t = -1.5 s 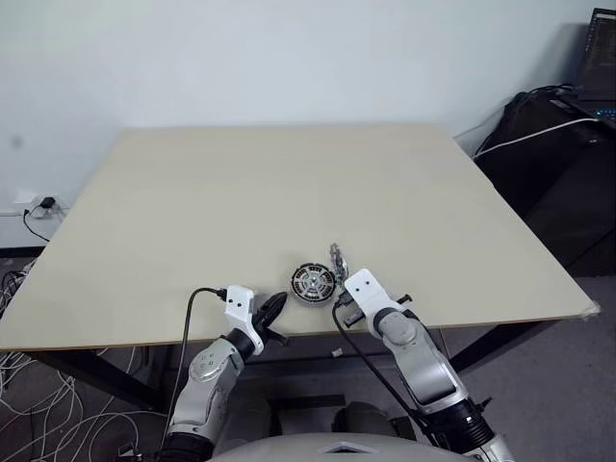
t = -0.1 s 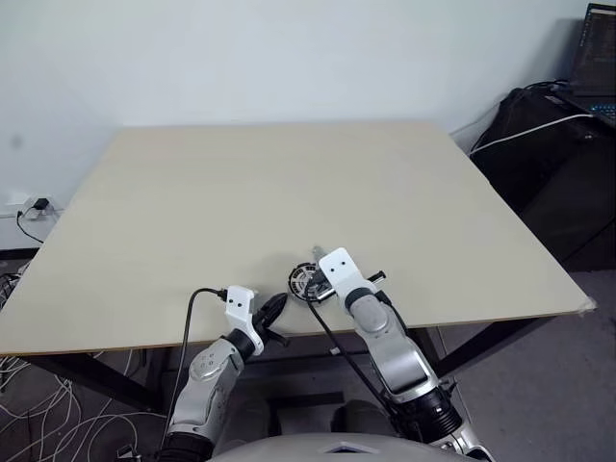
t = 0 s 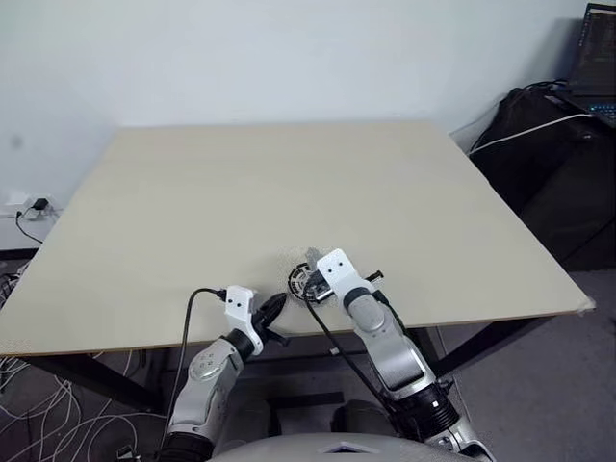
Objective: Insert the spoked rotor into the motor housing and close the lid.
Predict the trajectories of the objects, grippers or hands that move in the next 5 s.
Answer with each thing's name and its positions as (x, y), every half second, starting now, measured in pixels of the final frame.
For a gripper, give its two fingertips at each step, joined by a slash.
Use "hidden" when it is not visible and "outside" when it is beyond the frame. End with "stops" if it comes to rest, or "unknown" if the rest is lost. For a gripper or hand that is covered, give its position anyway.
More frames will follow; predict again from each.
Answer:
round gray lid: (319, 268) (316, 271) (312, 274) (313, 274) (313, 274) (312, 276) (312, 279) (311, 281) stops
right gripper: (316, 274)/(322, 270) (314, 277)/(324, 268) (312, 280)/(326, 266) (305, 278)/(330, 257) (300, 275)/(324, 255) (300, 277)/(322, 258) (300, 280)/(320, 261) (299, 282)/(317, 264) (296, 282)/(315, 264) stops

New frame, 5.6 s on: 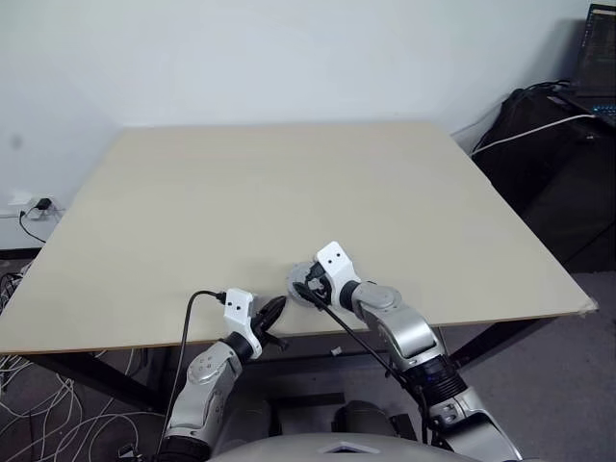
left gripper: (284, 295)/(287, 296) (284, 295)/(287, 296) (284, 295)/(287, 296) (284, 295)/(287, 296) (287, 287)/(290, 288) (292, 272)/(295, 275) (293, 263)/(295, 266) (303, 271)/(304, 274) stops

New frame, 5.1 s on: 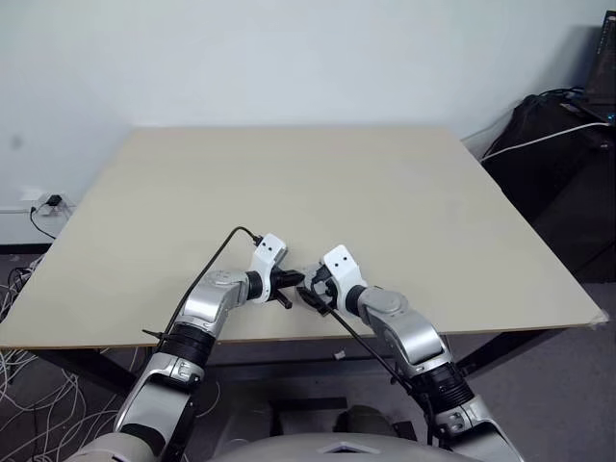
right gripper: (296, 288)/(322, 265) (300, 284)/(327, 263) (295, 274)/(316, 254) (332, 283)/(337, 286) (334, 294)/(340, 296) (334, 279)/(340, 285) (326, 268)/(335, 278) (326, 273)/(334, 283) (325, 279)/(333, 289) (319, 279)/(329, 295) (315, 273)/(328, 296)

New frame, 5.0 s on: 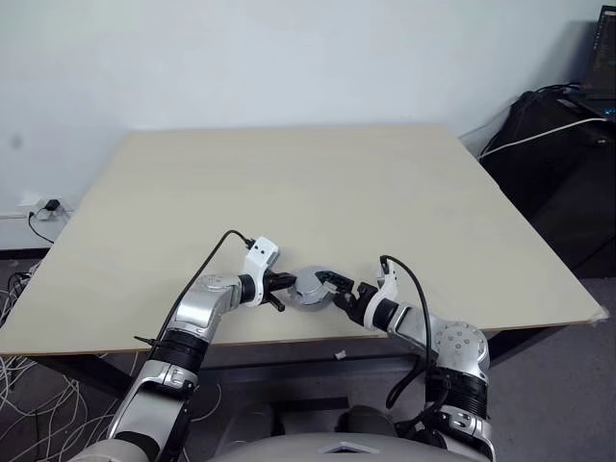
round gray lid: (312, 286) (308, 288) (309, 287) (308, 286) (307, 282) (307, 269) (299, 259) (281, 269) (272, 269) (264, 269) (263, 271)
round motor housing: (312, 290) (308, 293) (309, 291) (308, 290) (307, 286) (307, 273) (299, 264) (281, 273) (272, 274) (264, 274) (263, 276)
left gripper: (296, 277)/(297, 280) (295, 275)/(296, 279) (294, 275)/(295, 279) (294, 275)/(294, 279) (290, 249)/(289, 256) (281, 280)/(280, 292) (265, 278)/(271, 298) (263, 273)/(271, 295) (262, 269)/(269, 293) stops
right gripper: (315, 273)/(328, 296) (313, 294)/(321, 305) (315, 291)/(323, 304) (316, 290)/(324, 302) (316, 287)/(324, 299) (318, 273)/(324, 286) (311, 263)/(317, 277) (295, 274)/(302, 288) (285, 275)/(295, 289) (279, 275)/(288, 290) (280, 266)/(289, 284)

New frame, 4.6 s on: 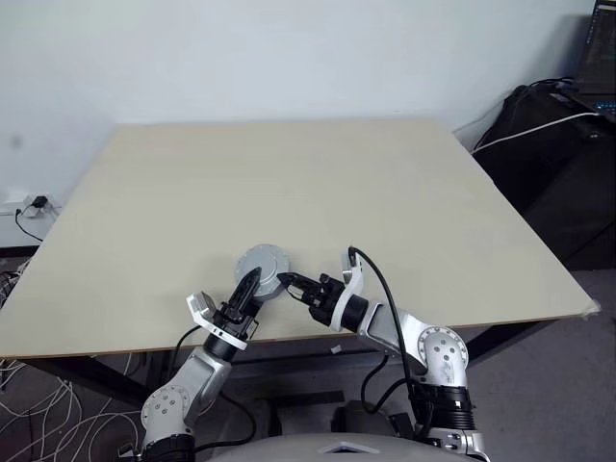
round gray lid: (263, 269) (263, 271) (234, 261) (196, 245) (187, 239) (186, 250) (182, 253) stops
round motor housing: (263, 274) (263, 276) (234, 265) (196, 249) (187, 242) (186, 254) (182, 257) stops
left gripper: (260, 268)/(265, 292) (260, 269)/(265, 294) (233, 258)/(236, 282) (197, 239)/(200, 262) (188, 231)/(192, 252) (187, 238)/(191, 261) (184, 238)/(189, 267) (176, 265)/(180, 282) (216, 279)/(234, 285) (230, 274)/(265, 279) (232, 266)/(268, 276)
right gripper: (277, 275)/(287, 290) (280, 264)/(290, 282) (306, 266)/(311, 276) (308, 281)/(312, 292) (308, 281)/(312, 292) (308, 281)/(312, 292) (307, 280)/(311, 292) (307, 281)/(311, 293) (321, 279)/(341, 282) (327, 288)/(360, 278) (326, 297)/(360, 281)

